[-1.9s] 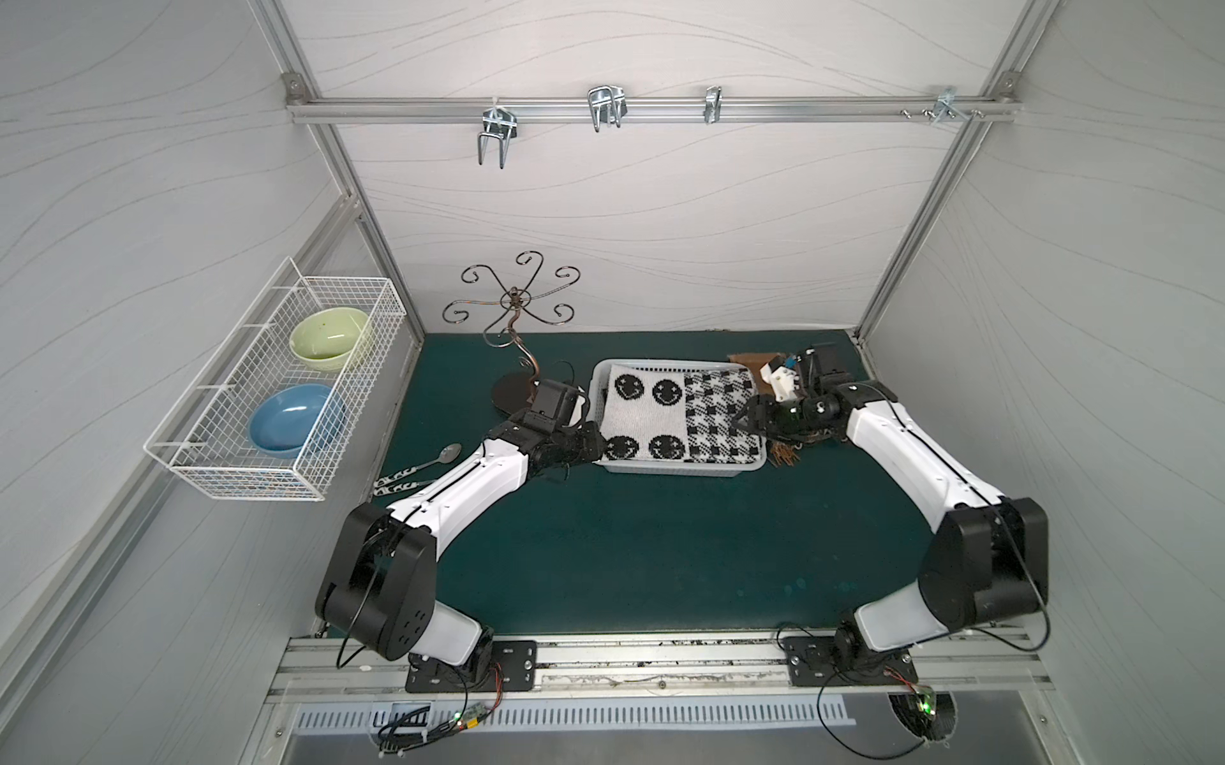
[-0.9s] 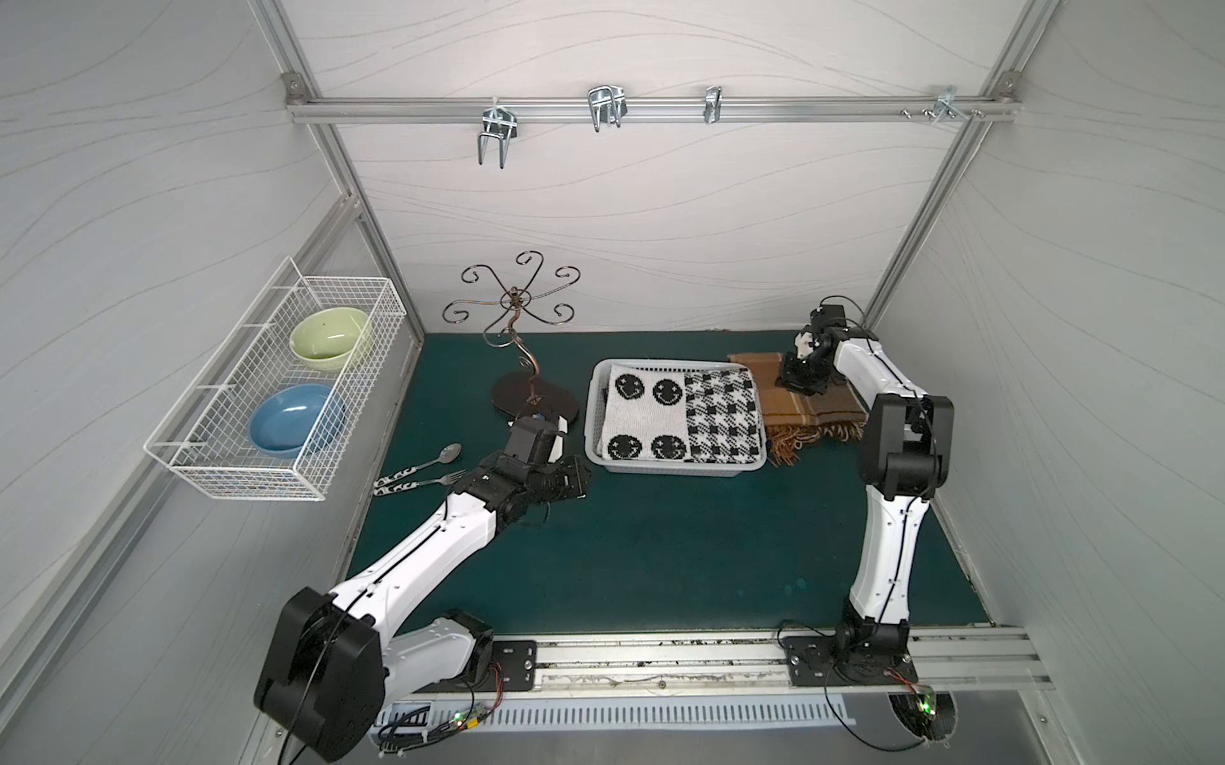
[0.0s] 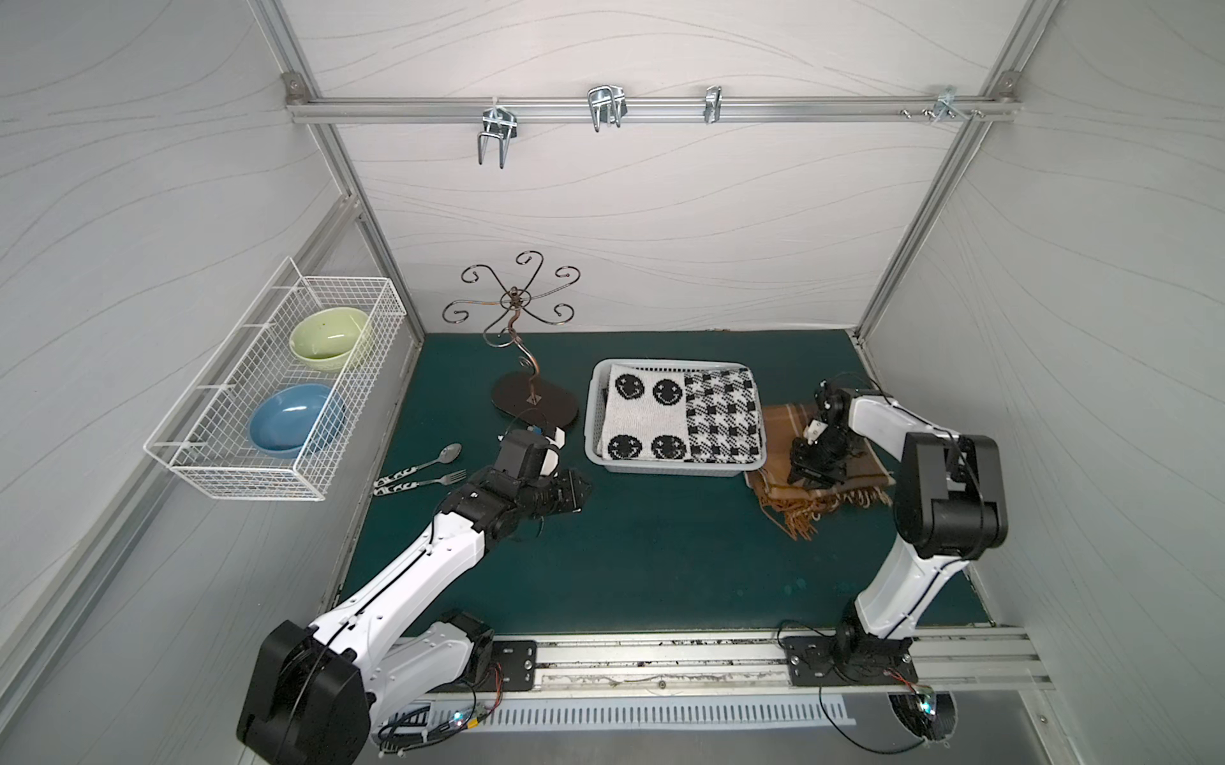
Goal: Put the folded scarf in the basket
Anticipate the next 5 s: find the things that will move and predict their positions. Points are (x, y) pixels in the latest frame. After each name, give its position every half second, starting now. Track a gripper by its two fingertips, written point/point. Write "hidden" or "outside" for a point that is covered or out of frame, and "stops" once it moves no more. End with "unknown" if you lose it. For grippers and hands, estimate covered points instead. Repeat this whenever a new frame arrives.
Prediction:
brown plaid scarf: (815, 461) (808, 478) (813, 480) (807, 494) (791, 529) (775, 553) (758, 560) (701, 553) stops
left gripper: (590, 486)/(582, 507) (590, 492)/(582, 511) (588, 495)/(580, 519) (591, 498)/(583, 522) (605, 513)/(598, 534) (620, 514)/(612, 537) (639, 520)/(634, 545) (649, 534)/(643, 555) (649, 547)/(643, 564) (646, 539)/(642, 557) (652, 531)/(648, 550)
right gripper: (790, 478)/(806, 484) (790, 505)/(808, 513) (787, 475)/(804, 482) (777, 488)/(795, 496) (752, 521)/(769, 529) (731, 547)/(748, 555) (712, 572)/(729, 579) (662, 566)/(678, 574) (710, 534)/(720, 553) (731, 527)/(737, 542) (733, 522)/(738, 535)

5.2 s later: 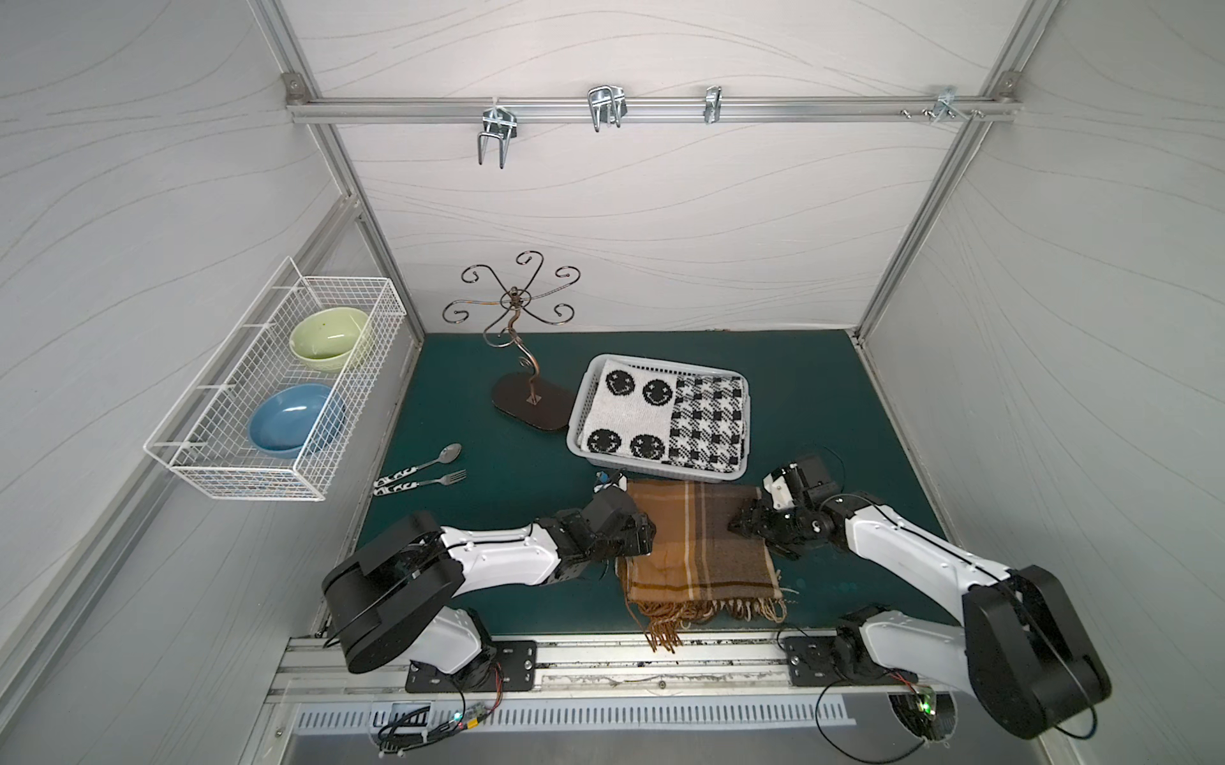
brown plaid scarf: (699, 553) (694, 553) (683, 557) (688, 555) (690, 509) (681, 422) (674, 372) (667, 379) (663, 407) stops
left gripper: (656, 528)/(653, 547) (649, 529)/(645, 545) (641, 527)/(637, 540) (645, 525)/(641, 534) (652, 475)/(648, 482) (654, 381)/(651, 388) (650, 329)/(648, 337) (643, 341)/(641, 348) (635, 384)/(633, 392) (630, 404)/(628, 411) (627, 414)/(623, 422)
right gripper: (729, 520)/(733, 534) (717, 525)/(720, 534) (714, 534)/(718, 541) (725, 532)/(728, 540) (727, 485)/(729, 493) (712, 397)/(715, 404) (703, 354)/(707, 361) (697, 375)/(701, 383) (697, 405)/(701, 413) (701, 419)/(704, 426) (705, 414)/(709, 422)

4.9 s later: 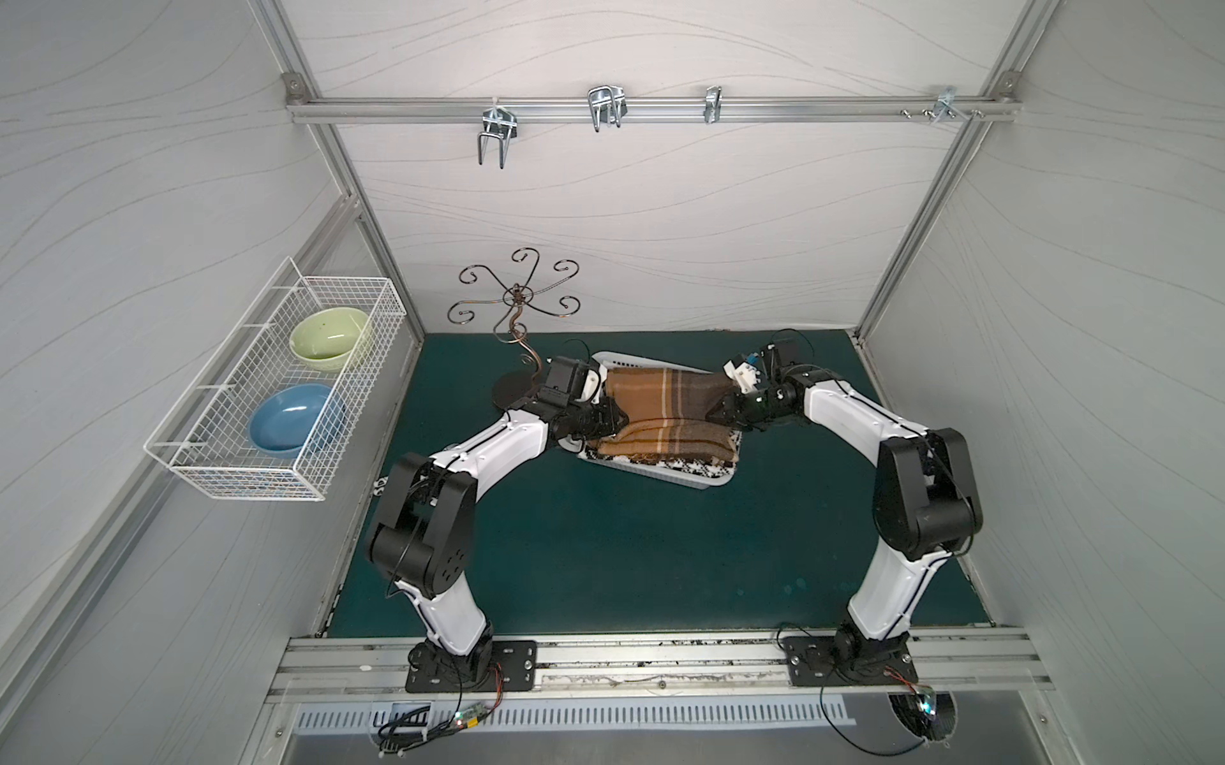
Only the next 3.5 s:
left gripper: (630, 417)/(626, 425) (614, 404)/(612, 411) (611, 404)/(607, 415) (599, 411)/(596, 426) (571, 451)/(567, 471) (550, 490)/(550, 515) (526, 480)/(528, 505) (520, 443)/(522, 464)
right gripper: (704, 413)/(708, 421) (706, 419)/(710, 426) (718, 411)/(722, 421) (716, 427)/(722, 440) (746, 449)/(749, 470) (752, 470)/(760, 493) (768, 467)/(773, 492) (768, 440)/(771, 465)

